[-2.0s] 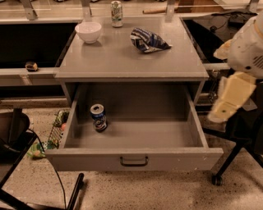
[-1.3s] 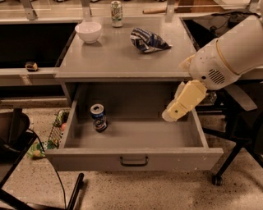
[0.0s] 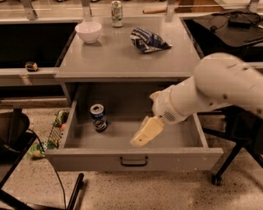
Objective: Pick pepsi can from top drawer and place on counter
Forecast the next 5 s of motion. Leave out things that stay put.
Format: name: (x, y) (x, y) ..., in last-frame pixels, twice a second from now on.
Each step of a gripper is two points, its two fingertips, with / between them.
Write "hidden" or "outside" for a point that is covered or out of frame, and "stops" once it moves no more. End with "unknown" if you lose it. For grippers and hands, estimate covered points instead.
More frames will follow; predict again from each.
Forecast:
blue pepsi can: (99, 118) (99, 118) (99, 118) (99, 118) (99, 118) (99, 118) (99, 118) (98, 116) (97, 113) (103, 106) (108, 99)
robot gripper with yellow fingers: (134, 143)/(150, 96) (119, 142)/(140, 101) (113, 138)/(135, 100) (108, 135)/(130, 99) (101, 132)/(122, 98) (95, 129)/(115, 98) (91, 124)/(108, 99) (90, 117)/(100, 102) (89, 114)/(98, 98) (95, 107)/(104, 91) (101, 100)/(109, 83)

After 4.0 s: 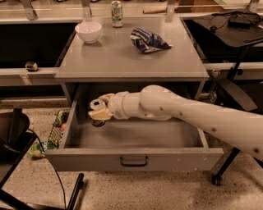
blue pepsi can: (97, 113) (103, 106) (108, 99) (111, 88) (110, 71) (110, 56) (111, 47) (114, 43) (113, 43) (114, 45) (114, 46)
robot gripper with yellow fingers: (89, 114)/(98, 98) (95, 107)/(104, 91) (101, 100)/(109, 83) (104, 89)/(112, 72) (102, 71)/(110, 53) (101, 55)/(109, 37) (104, 44)/(112, 30) (106, 39)/(114, 27) (106, 38)/(114, 29) (106, 41)/(114, 31) (105, 42)/(115, 31)

